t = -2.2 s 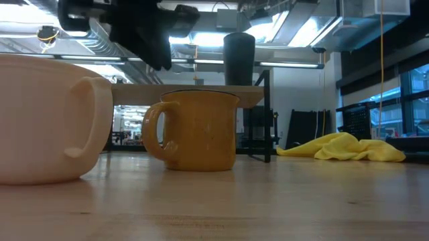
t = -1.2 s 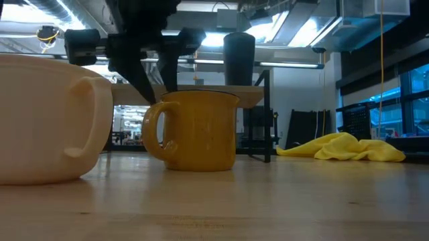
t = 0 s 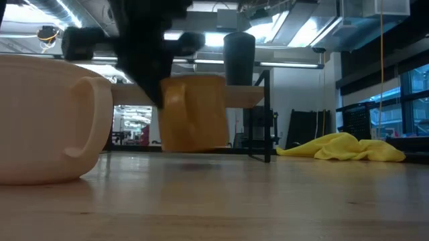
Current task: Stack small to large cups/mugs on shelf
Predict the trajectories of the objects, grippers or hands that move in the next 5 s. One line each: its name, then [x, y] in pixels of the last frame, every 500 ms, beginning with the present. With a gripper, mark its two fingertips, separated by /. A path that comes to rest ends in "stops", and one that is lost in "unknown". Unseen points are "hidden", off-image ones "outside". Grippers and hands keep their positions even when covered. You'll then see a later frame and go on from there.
yellow mug: [193, 113] [186, 93] [180, 72] [175, 57] [179, 58] [173, 61] [172, 64] stops
robot's left gripper: [163, 105]/[162, 105] [139, 32]/[138, 31] [166, 17]/[165, 17] [157, 49]/[156, 49] [164, 52]/[163, 51] [159, 53]/[157, 53] [160, 53]/[158, 53] [157, 66]/[153, 65] [160, 55]/[155, 54] [159, 39]/[156, 38] [144, 36]/[142, 36]

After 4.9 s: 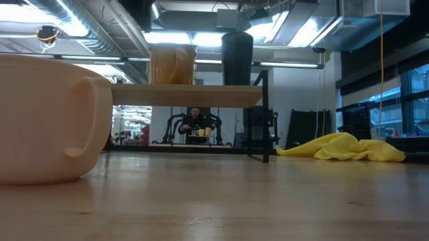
robot's left gripper: [147, 33]/[145, 33] [146, 53]/[146, 52] [151, 63]/[152, 62] [152, 76]/[153, 74] [159, 72]/[160, 70] [160, 71]/[161, 69] [159, 71]/[160, 70] [161, 77]/[161, 75] [167, 79]/[167, 77] [169, 78]/[169, 77] [171, 76]/[171, 75]
robot's right gripper: outside outside [201, 21]/[201, 21] [191, 52]/[191, 52] [188, 51]/[188, 51] [184, 39]/[184, 39] [199, 2]/[200, 2] [191, 32]/[191, 31] [191, 60]/[192, 59] [193, 62]/[193, 61] [181, 57]/[181, 56]

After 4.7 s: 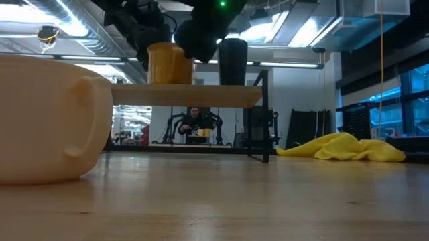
yellow mug: [170, 64] [170, 64] [175, 64] [181, 65] stops
robot's left gripper: [169, 78]/[169, 77] [171, 76]/[171, 74] [178, 78]/[178, 76] [178, 83]/[178, 81] [170, 55]/[171, 53] [164, 39]/[164, 37] outside [206, 28]/[206, 27] [228, 42]/[229, 43] [228, 43]/[229, 44] [227, 46]/[227, 46]
robot's right gripper: [186, 59]/[186, 59] [180, 57]/[180, 57] [177, 55]/[177, 54] [177, 57]/[178, 56] [175, 41]/[177, 40] outside [256, 19]/[259, 20] [253, 54]/[253, 54] [249, 74]/[250, 74] [240, 79]/[240, 80] [233, 83]/[233, 83]

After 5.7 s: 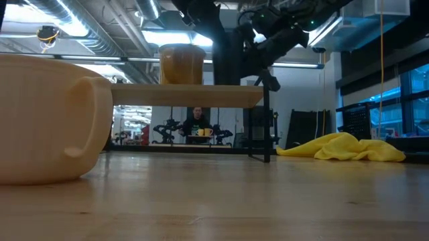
pale pink mug: [44, 119] [44, 119] [44, 119] [44, 119] [44, 119] [44, 119] [46, 111] [52, 69] [85, 27] [103, 29] [105, 46]
robot's left gripper: [227, 47]/[228, 47] [228, 45]/[229, 45] outside [87, 10]/[81, 2] [31, 48]/[39, 36] outside/[5, 62] [9, 110]/[29, 105] [45, 111]/[46, 111] outside [111, 36]/[111, 36] [116, 47]/[116, 47]
robot's right gripper: [230, 81]/[230, 81] [237, 78]/[237, 79] [254, 20]/[255, 21] outside outside outside outside outside stops

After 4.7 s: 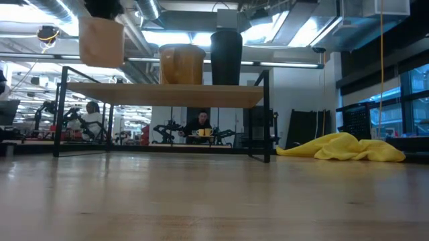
pale pink mug: [101, 42] [108, 49] [114, 56] [120, 63] [124, 66] stops
robot's left gripper: [110, 42]/[110, 42] [121, 48]/[121, 48] [126, 66]/[126, 66] [129, 65]/[128, 64] [131, 65]/[130, 64] [134, 60]/[132, 59] outside outside outside outside outside
robot's right gripper: outside outside outside outside/[284, 1] outside/[284, 1] outside/[284, 1] outside outside outside outside outside

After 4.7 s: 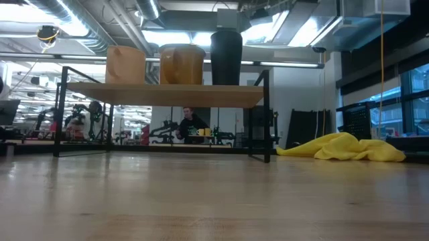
robot's left gripper: outside outside outside outside outside outside [55, 29]/[40, 19] stops
robot's right gripper: outside outside outside outside outside outside [402, 26]/[374, 40] [402, 31]/[375, 45] stops

